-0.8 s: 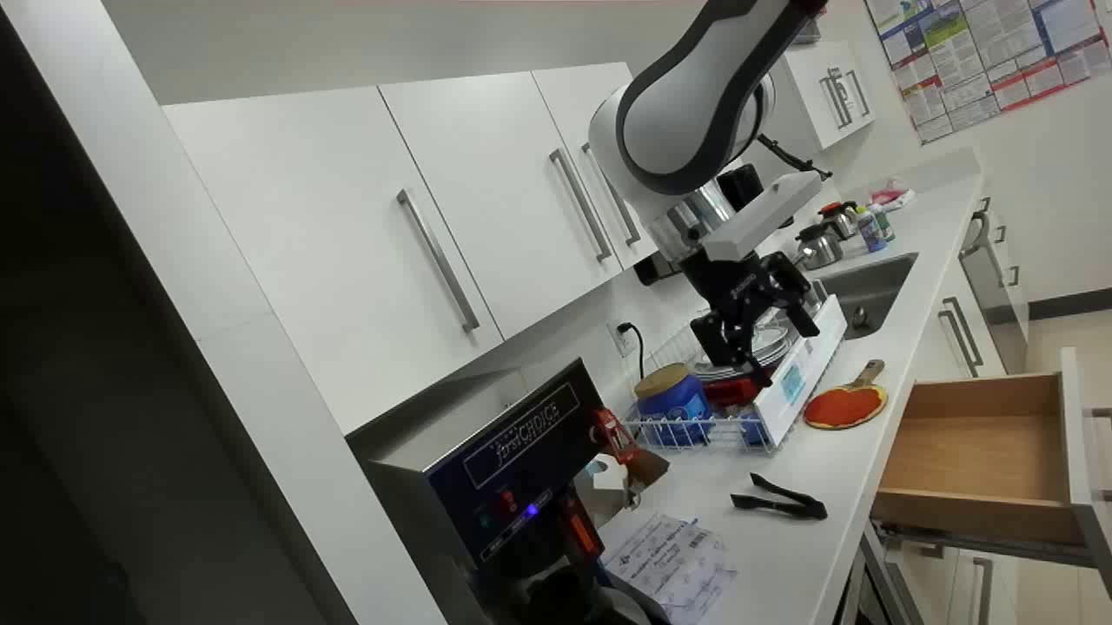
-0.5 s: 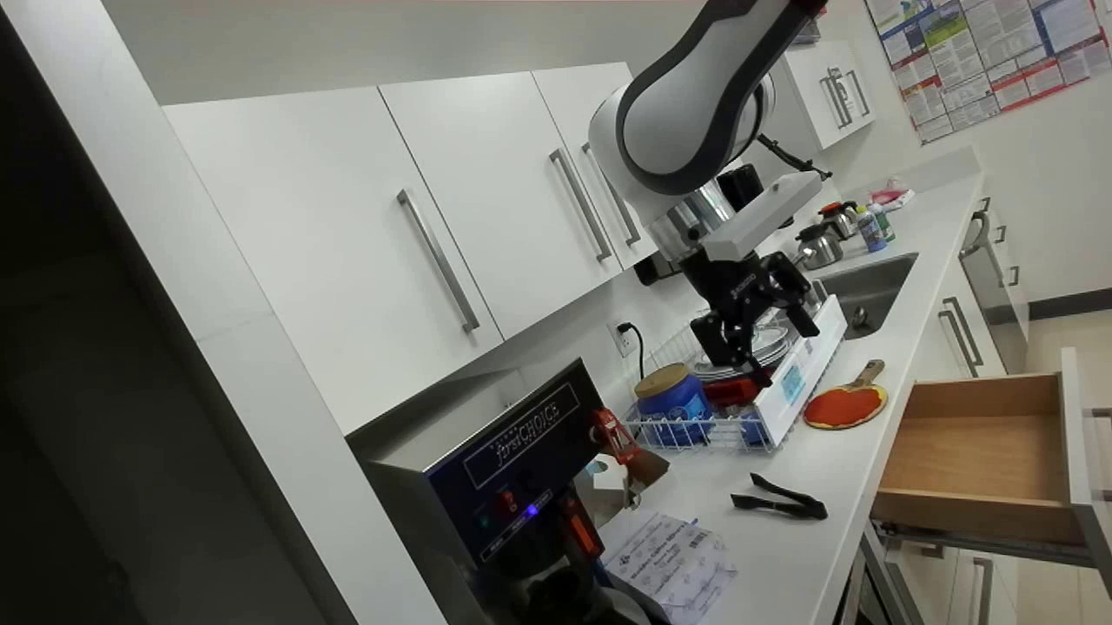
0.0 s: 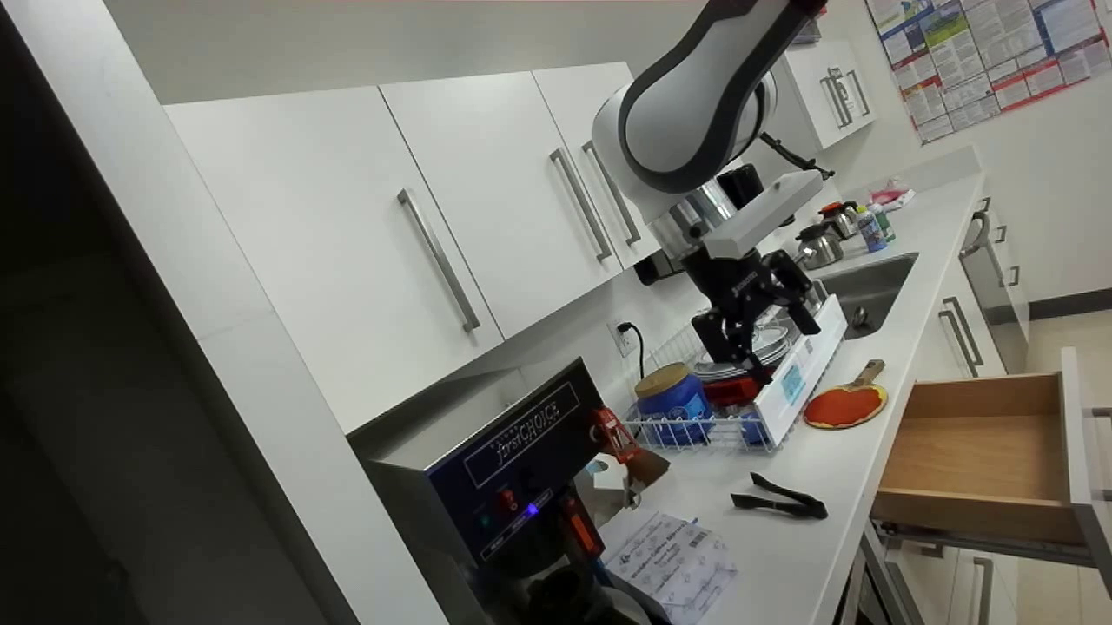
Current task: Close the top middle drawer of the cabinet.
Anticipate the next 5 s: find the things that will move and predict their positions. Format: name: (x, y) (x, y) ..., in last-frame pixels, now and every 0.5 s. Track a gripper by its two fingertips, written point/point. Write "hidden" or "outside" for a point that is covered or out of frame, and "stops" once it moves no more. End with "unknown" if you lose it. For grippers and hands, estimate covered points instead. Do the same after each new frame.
gripper: (808, 336)/(765, 380) (838, 307)/(786, 339) (914, 301)/(855, 324) (918, 303)/(859, 326) (956, 292)/(888, 302) (1031, 332)/(955, 326) (1051, 366)/(977, 352) (1063, 362)/(998, 348) (1101, 380)/(1079, 372) (1089, 411)/(1089, 411) (1074, 421)/(1073, 421)

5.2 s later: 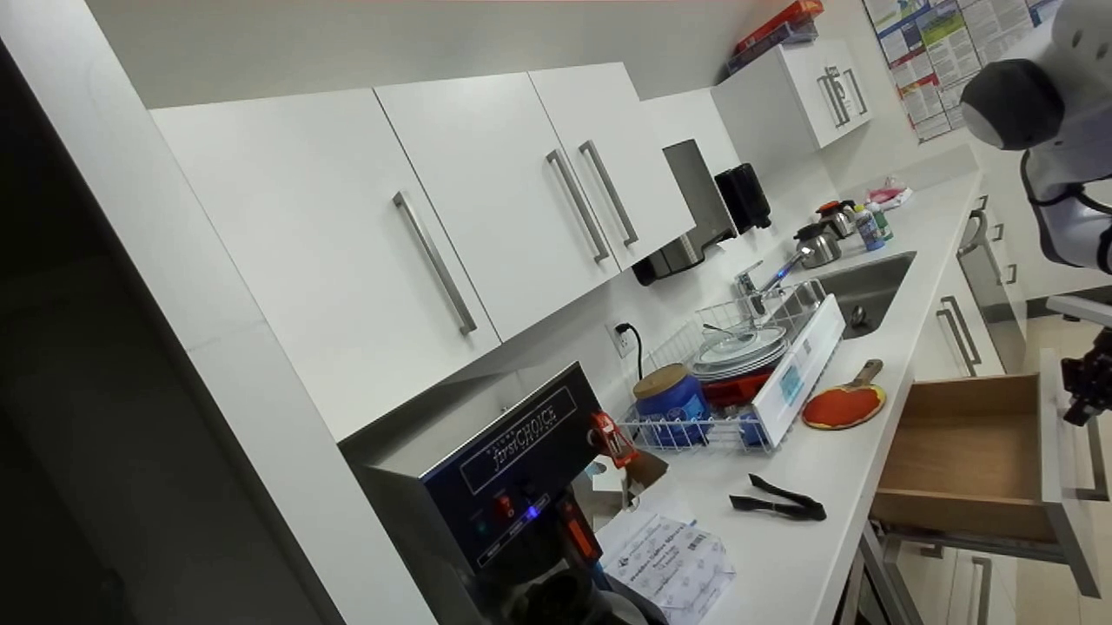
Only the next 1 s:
wooden drawer with white front: (964, 457) (932, 457) (865, 454)
gripper: (1075, 423)/(1074, 422) (1037, 427)/(1037, 426) (963, 433)/(962, 433)

